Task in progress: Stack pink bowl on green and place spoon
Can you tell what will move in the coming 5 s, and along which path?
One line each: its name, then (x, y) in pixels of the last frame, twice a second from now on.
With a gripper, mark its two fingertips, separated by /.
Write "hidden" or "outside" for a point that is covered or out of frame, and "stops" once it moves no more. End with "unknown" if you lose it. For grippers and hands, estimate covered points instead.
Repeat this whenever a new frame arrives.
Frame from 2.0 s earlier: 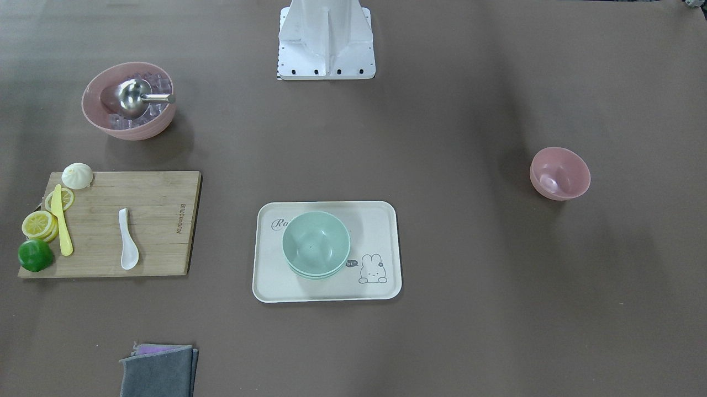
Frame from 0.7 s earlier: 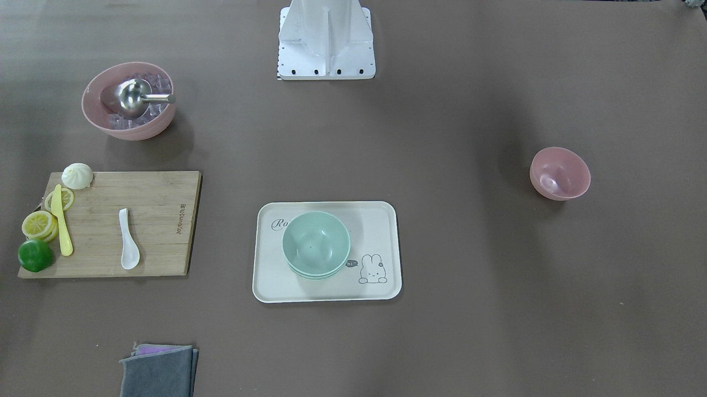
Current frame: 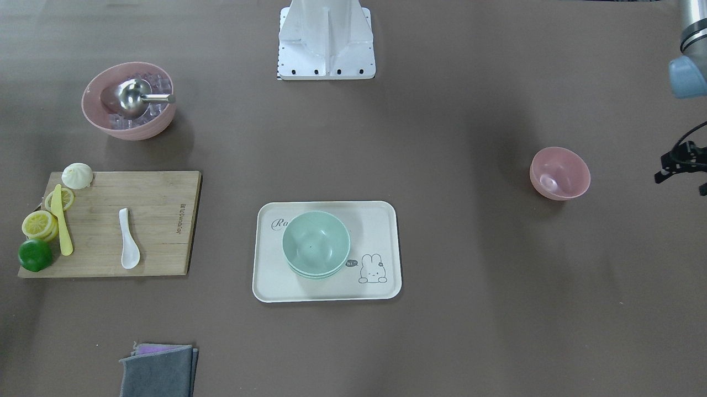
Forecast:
small pink bowl: (560, 173) (560, 173) (557, 173) (546, 174) (499, 183) (453, 191) (408, 205) (364, 220) (321, 234) (318, 237) (315, 239)
robot's left gripper: (700, 194)/(659, 182) (625, 192)/(590, 181) (592, 187)/(571, 179) (578, 182)/(577, 181) (561, 183)/(560, 182) (484, 196)/(483, 195) (385, 192)/(383, 192) (357, 214)/(355, 214) (354, 226)/(353, 226) (350, 231)/(348, 232) (348, 230)/(346, 230)
robot's right gripper: outside (28, 171)/outside (33, 172)/outside stops

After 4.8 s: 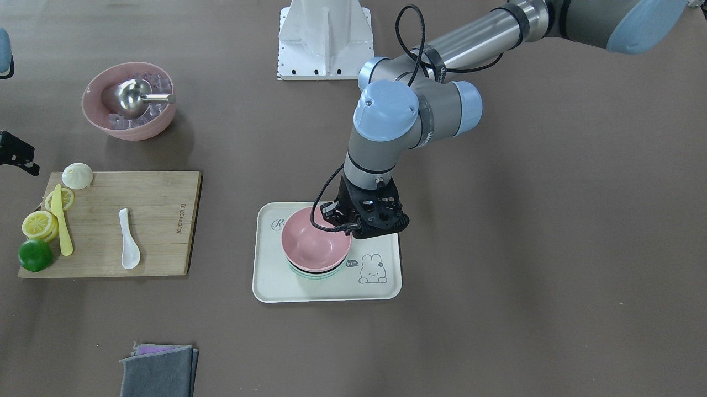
robot's left gripper: (349, 231)/(347, 232) (347, 229)/(345, 229) (348, 229)/(342, 230) (364, 228)/(328, 231) (434, 218)/(392, 217) (581, 190)/(533, 182) outside/(705, 157) outside stops
robot's right gripper: (36, 173)/outside (36, 173)/outside (36, 173)/outside (37, 173)/outside (47, 177)/outside (83, 193)/(34, 202) (137, 208)/(91, 217) (147, 220)/(106, 228) (139, 222)/(112, 227) (138, 222)/(114, 226) (132, 224)/(124, 226)

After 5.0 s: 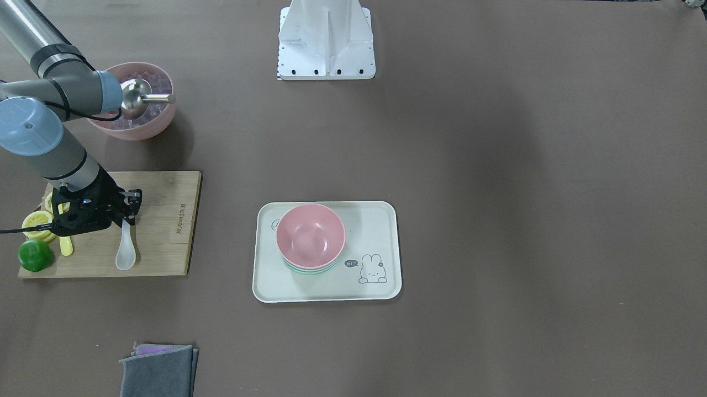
white soup spoon: (126, 243) (158, 249) (204, 254) (252, 252) (288, 250) (309, 246) (312, 239) (314, 234) stops
robot's right gripper: (132, 224)/(124, 226) (150, 229)/(142, 230) (217, 230)/(209, 230) (300, 243)/(291, 241) (327, 238)/(320, 235) (328, 229)/(320, 225) (328, 225)/(321, 221) (326, 228)/(310, 222) (330, 231)/(288, 217) (265, 245)/(219, 234) (156, 255)/(103, 250)

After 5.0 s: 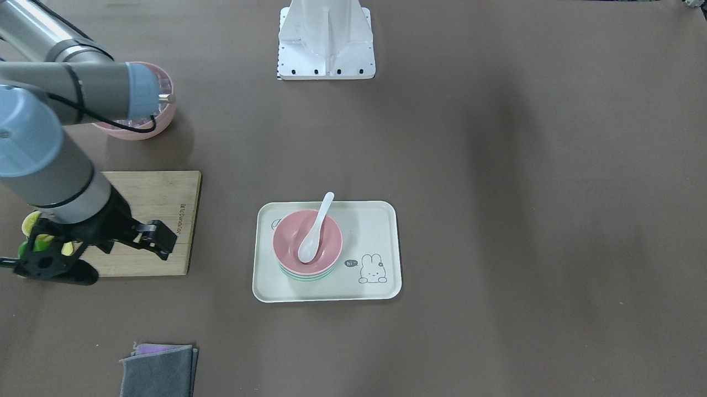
robot's right gripper: (163, 256)/(111, 250) (39, 243)/outside outside outside outside stops

